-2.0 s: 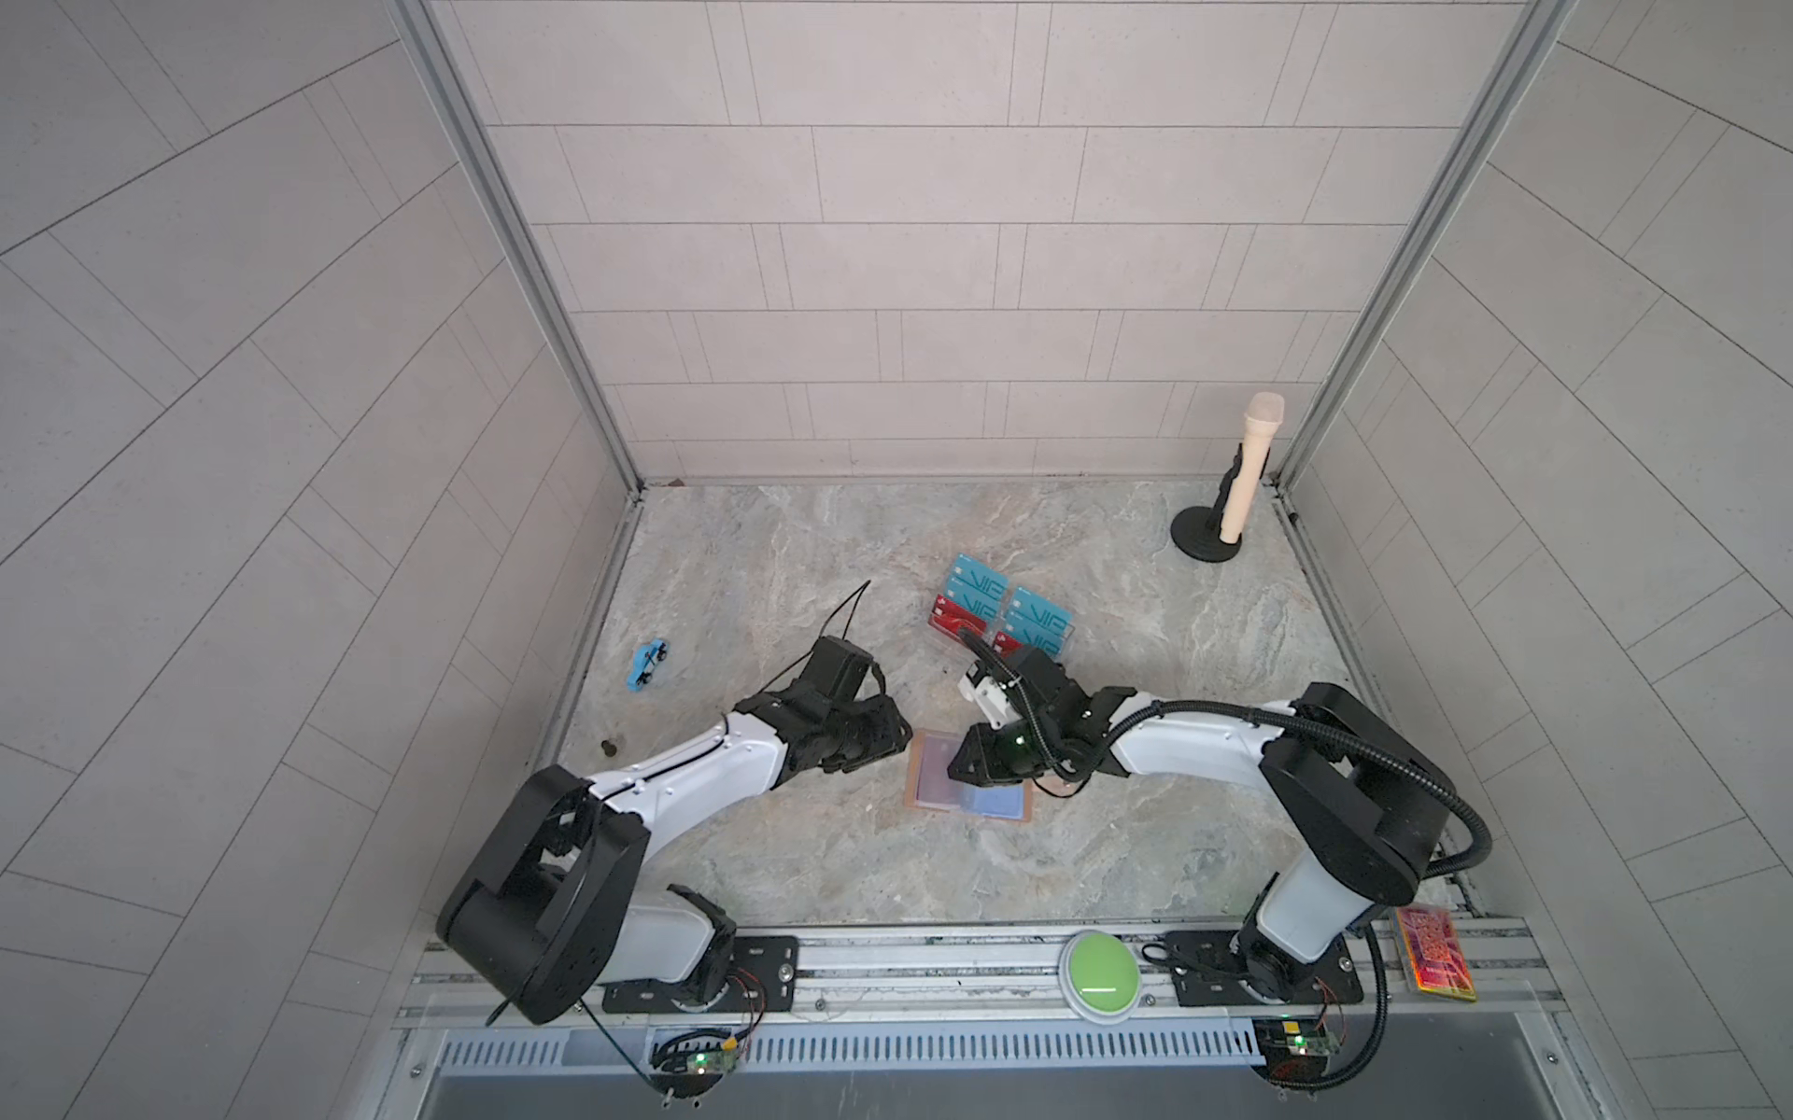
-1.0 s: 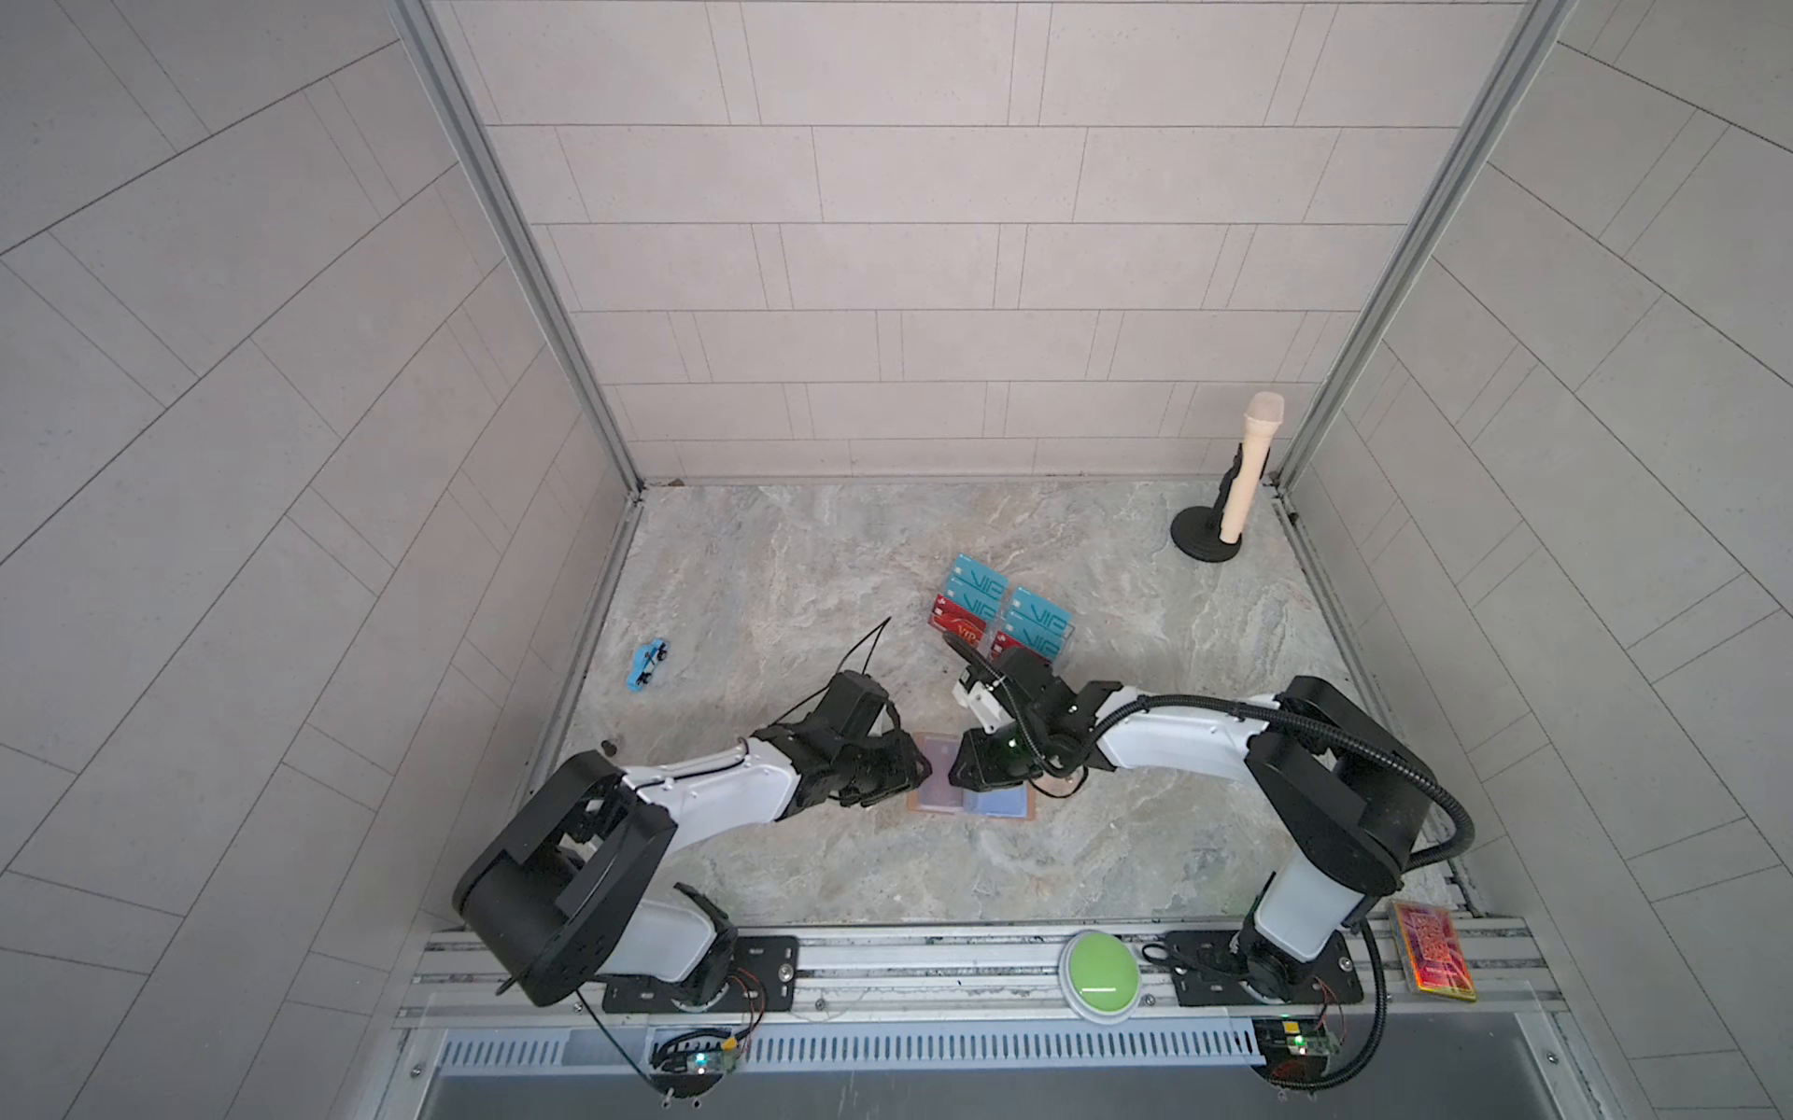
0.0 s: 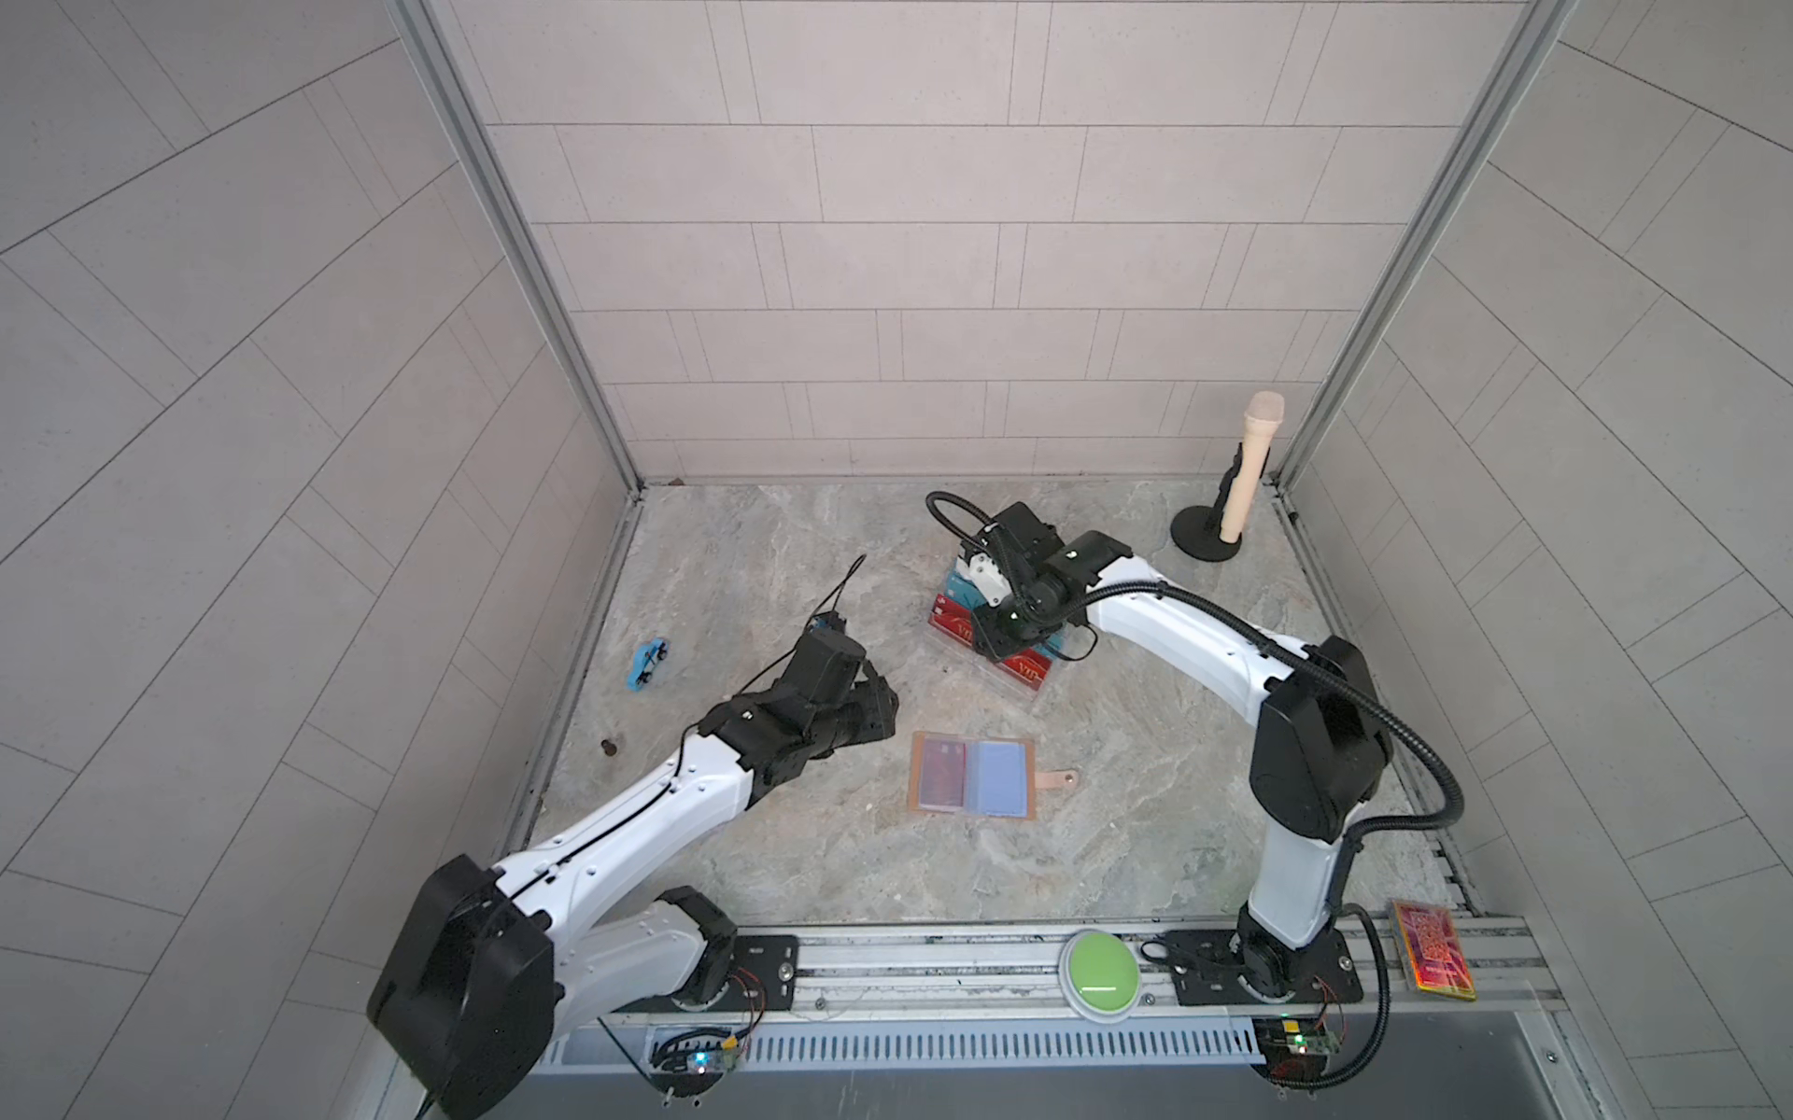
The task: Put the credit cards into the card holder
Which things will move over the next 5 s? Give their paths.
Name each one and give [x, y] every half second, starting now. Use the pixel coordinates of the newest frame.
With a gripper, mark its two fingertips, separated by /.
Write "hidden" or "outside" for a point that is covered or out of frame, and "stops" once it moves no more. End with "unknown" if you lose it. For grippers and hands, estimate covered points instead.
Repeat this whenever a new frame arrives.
red credit card: [1023, 661] [1023, 661] [1023, 661] [1021, 661] [1019, 661] [1017, 661] [1006, 671] [991, 688] [987, 763] [984, 775] [986, 781]
left gripper: [894, 725]/[888, 734] [891, 729]/[885, 737] [891, 731]/[886, 740] [894, 734]/[888, 742] [894, 734]/[888, 742] [894, 734]/[888, 742] [890, 742]/[884, 751] [887, 753]/[882, 762] [915, 753]/[910, 762] [926, 760]/[921, 769] [926, 771]/[920, 780]
right gripper: [978, 644]/[992, 658] [996, 638]/[1010, 651] [997, 638]/[1011, 652] [997, 640]/[1011, 652] [999, 642]/[1011, 652] [1002, 644]/[1011, 652] [999, 654]/[1006, 662] [994, 671]/[1000, 680] [992, 744]/[998, 752] [989, 758]/[995, 766] [992, 764]/[997, 773]

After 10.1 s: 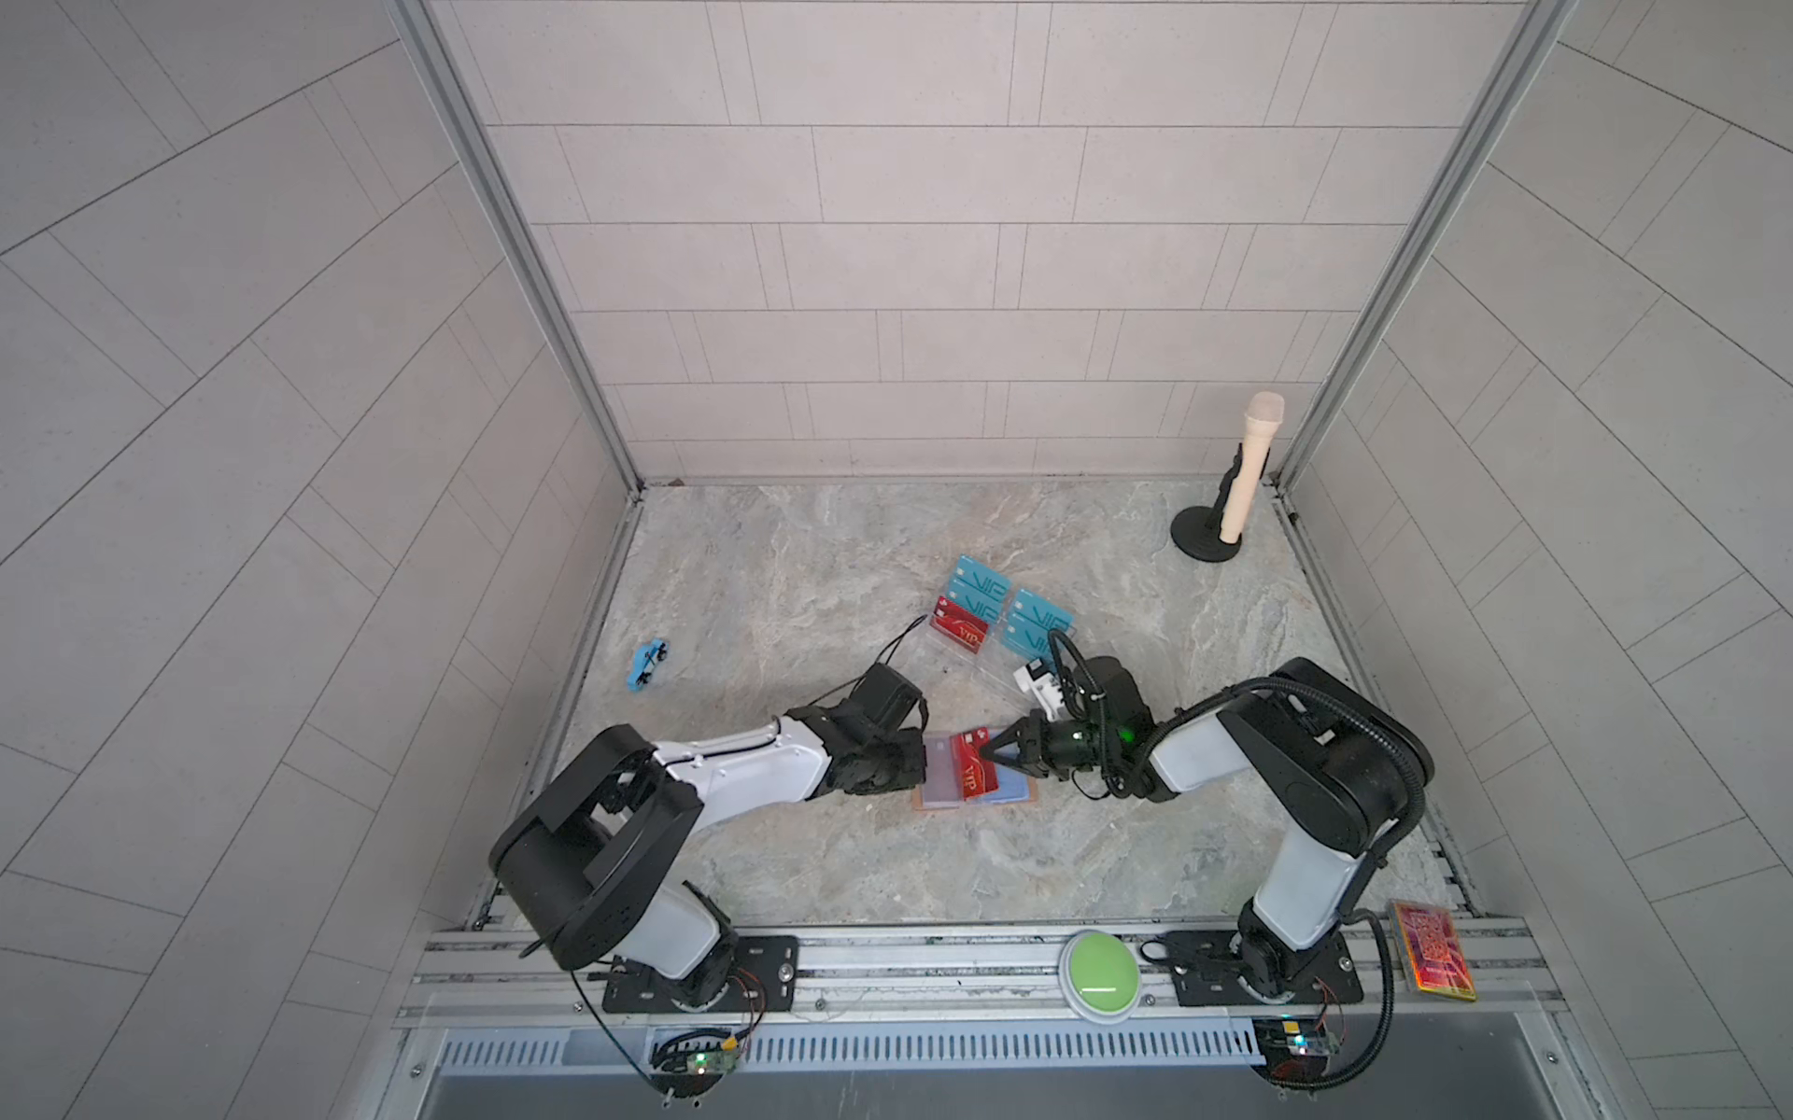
red credit card: [975, 762] [967, 767] [955, 770] [942, 773] [930, 780] stops
left gripper: [924, 776]/[919, 784] [922, 778]/[916, 787] [922, 778]/[916, 787] [922, 778]/[916, 787] [908, 785]/[902, 794] [896, 773]/[890, 782] [922, 766]/[916, 775] [957, 760]/[951, 771] [977, 761]/[968, 773] stops
right gripper: [978, 748]/[983, 756] [972, 756]/[978, 764] [958, 764]/[964, 773] [940, 770]/[945, 778] [934, 779]/[939, 788] [949, 750]/[956, 758] [964, 755]/[972, 764] [978, 772]/[986, 781] stops

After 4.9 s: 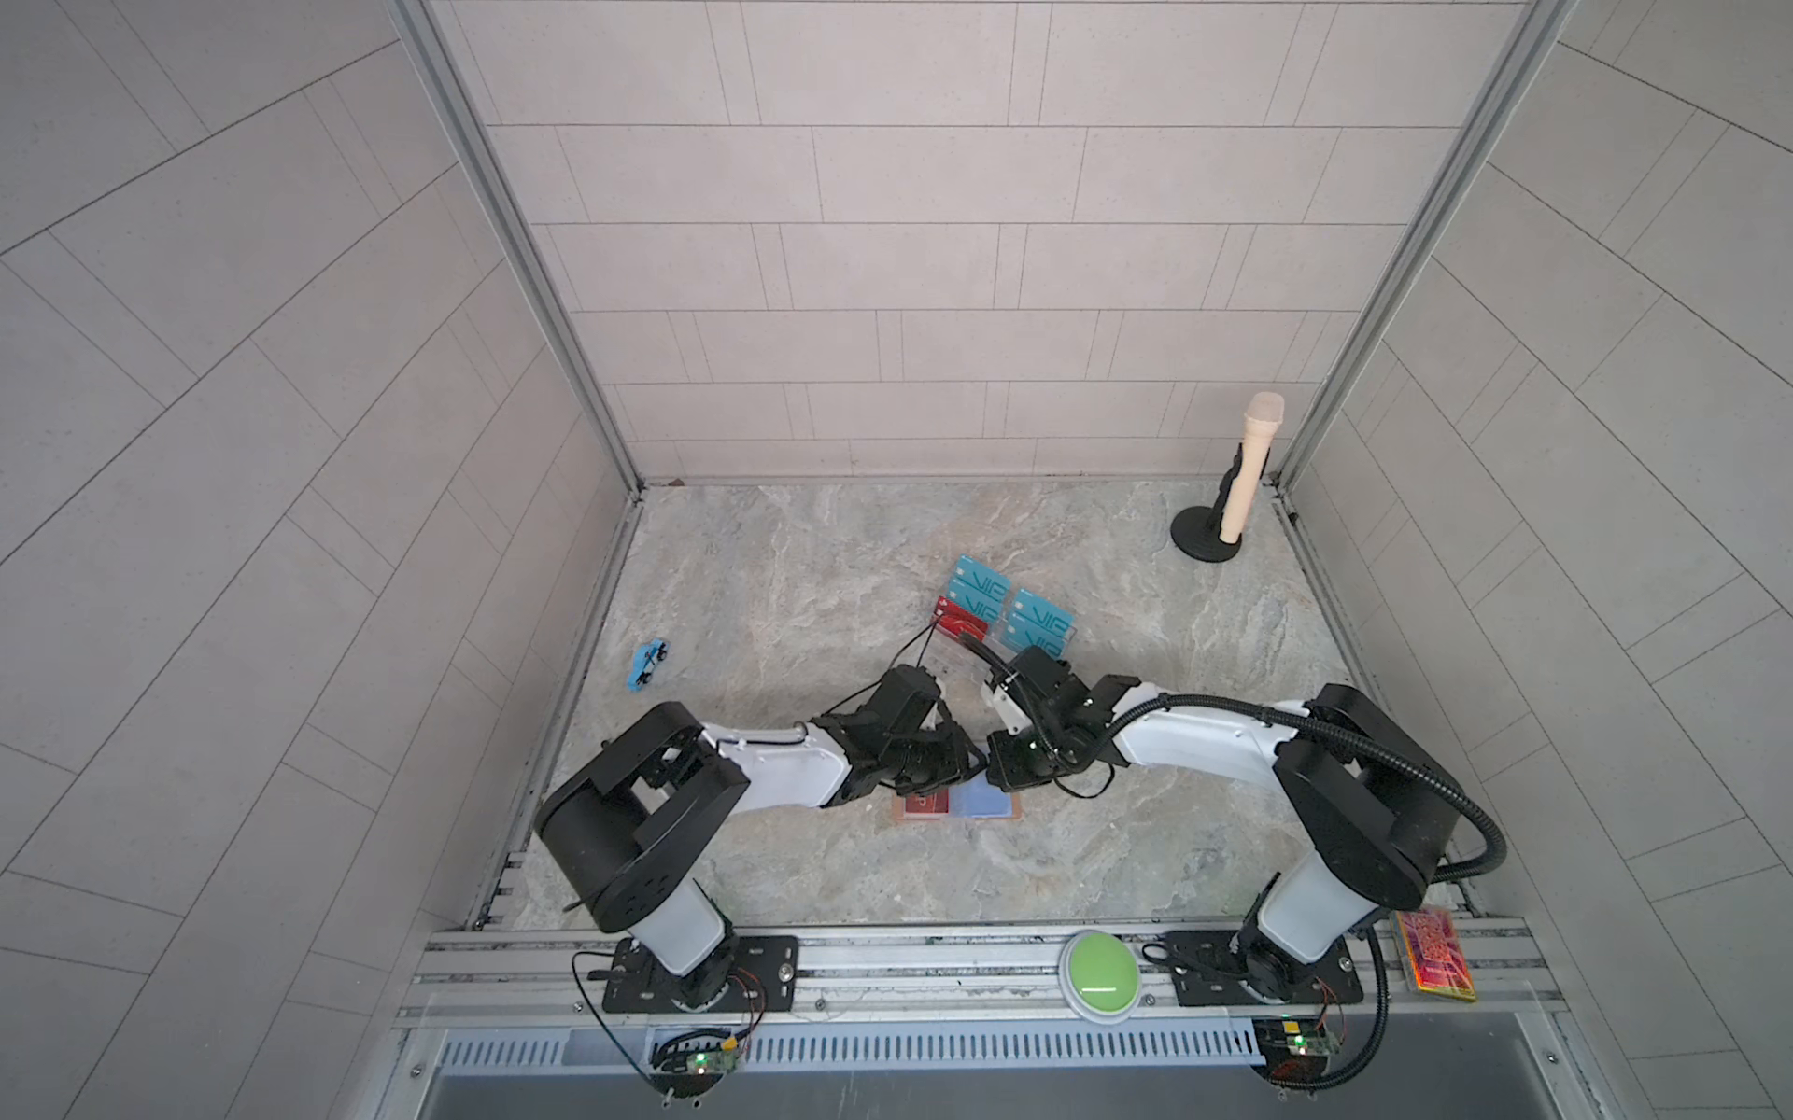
left gripper: [989, 762]/[981, 773] [981, 764]/[976, 774] [975, 766]/[969, 775] [971, 767]/[965, 776] [969, 768]/[963, 776] [967, 769]/[961, 778] [961, 761]/[952, 775] [937, 756]/[925, 778] [915, 763]/[904, 787] [888, 763]/[879, 778] [870, 753]/[862, 762]
right gripper: [986, 778]/[995, 787] [990, 776]/[998, 785] [995, 772]/[1004, 782] [1003, 766]/[1011, 777] [1003, 765]/[1012, 775] [990, 773]/[999, 782] [984, 779]/[993, 787] [958, 790]/[966, 799] [933, 793]/[941, 802] [942, 695]/[954, 708] [943, 617]/[957, 628]

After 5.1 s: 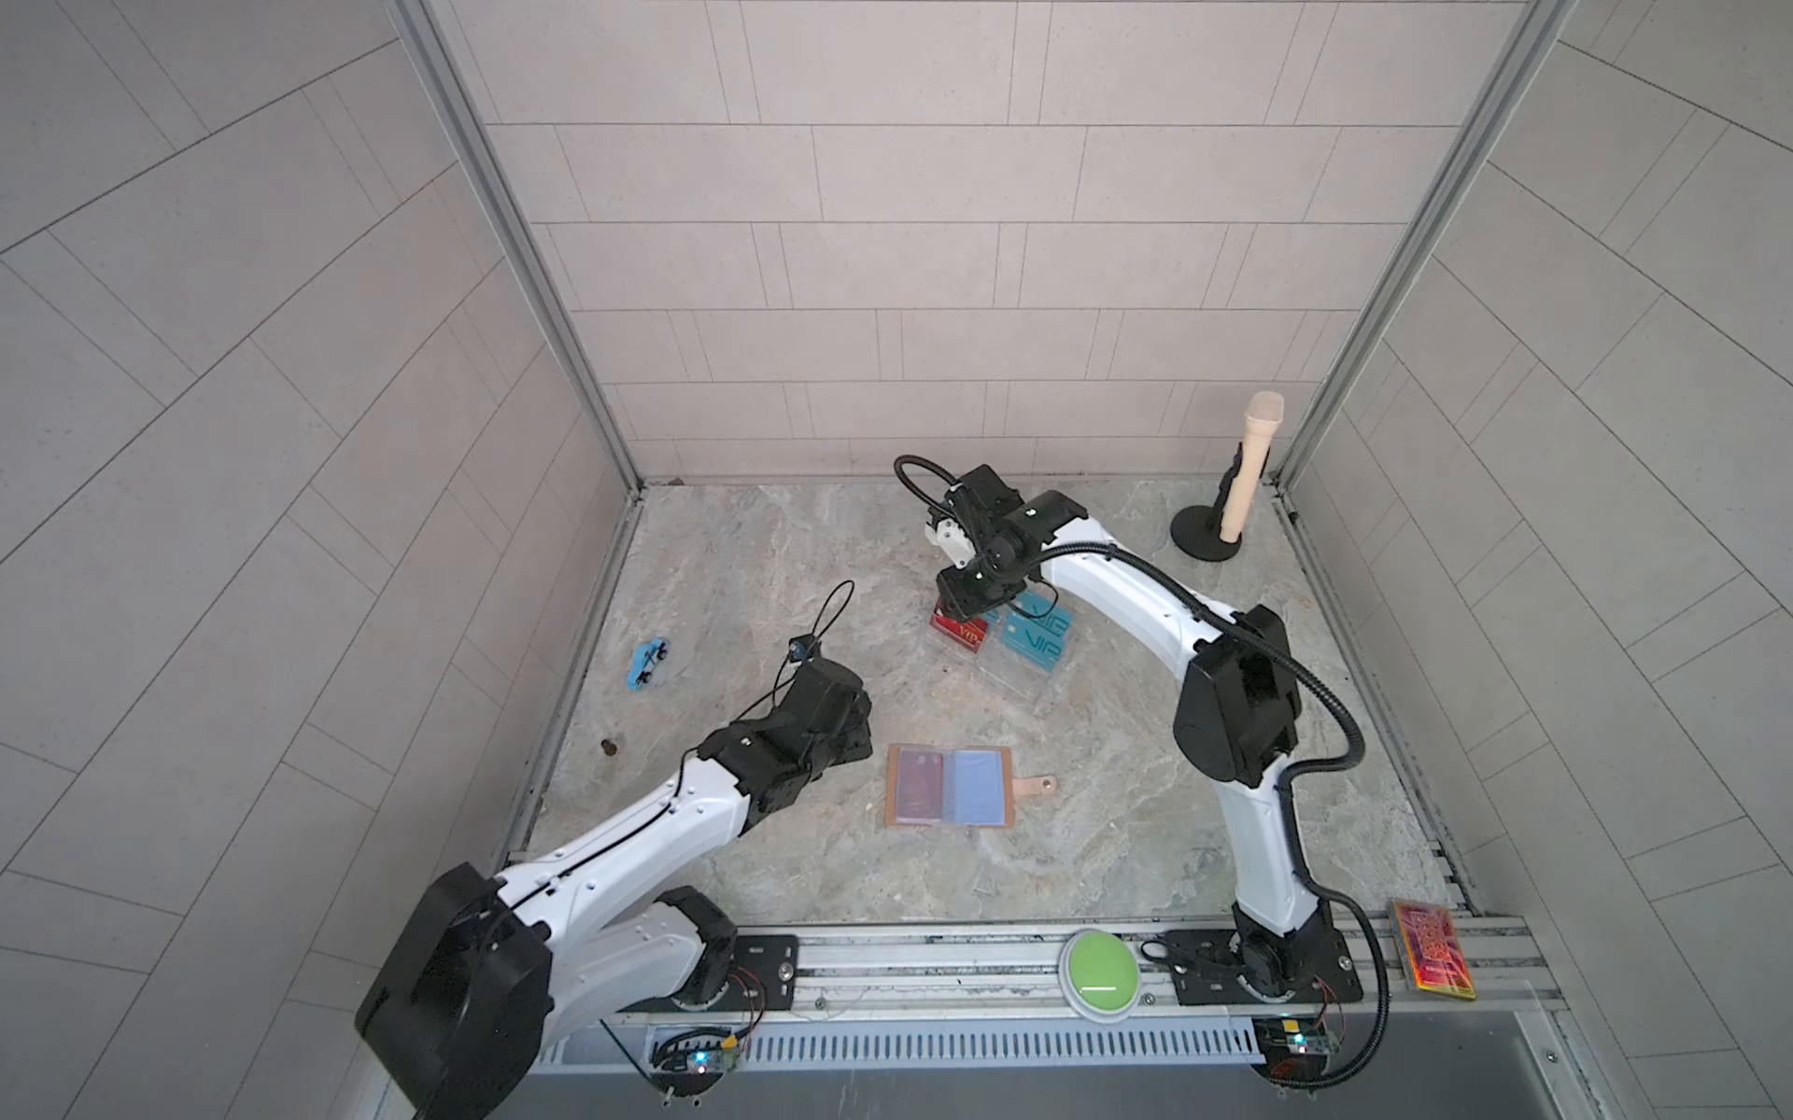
red credit card: [958, 624] [958, 624] [958, 624] [959, 622] [960, 620] [965, 652] [974, 734] [973, 786] stops
left gripper: [869, 750]/[860, 759] [874, 740]/[865, 749] [880, 736]/[871, 745] [881, 736]/[872, 745] [882, 736]/[873, 745] [885, 739]/[877, 747] [891, 745]/[883, 754] [905, 764]/[899, 773] [915, 779]/[909, 788] stops
right gripper: [941, 608]/[955, 619] [937, 604]/[953, 618] [938, 610]/[955, 624] [942, 609]/[956, 621] [947, 608]/[957, 618] [957, 640]/[964, 648] [974, 721]/[980, 729] [976, 772]/[981, 780] stops

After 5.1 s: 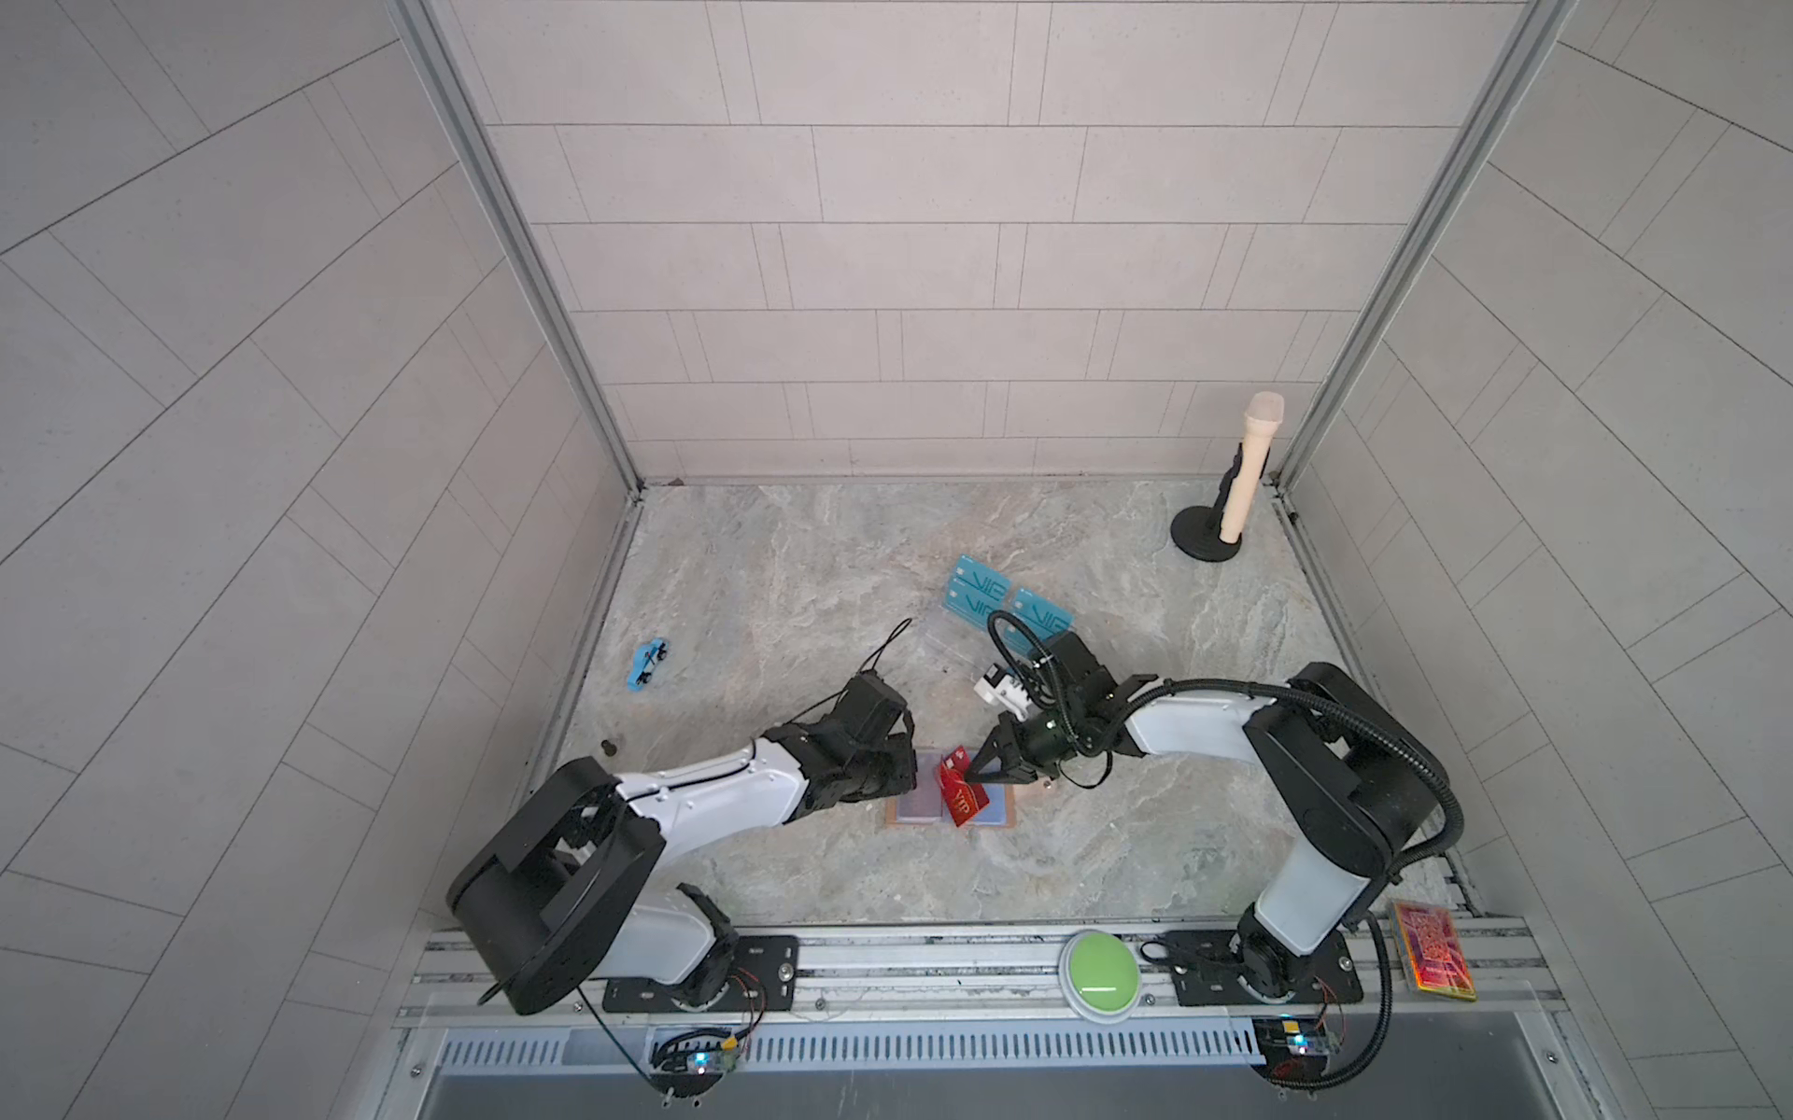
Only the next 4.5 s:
red credit card: [961, 787] [961, 787] [961, 787] [959, 781] [953, 776] [949, 778] [944, 782] [932, 785] stops
right gripper: [964, 773]/[969, 781] [964, 776]/[969, 784] [965, 776]/[971, 785] [963, 771]/[968, 779] [959, 767]/[964, 776] [952, 771]/[957, 779] [942, 780]/[948, 788] [930, 789]/[937, 797] stops

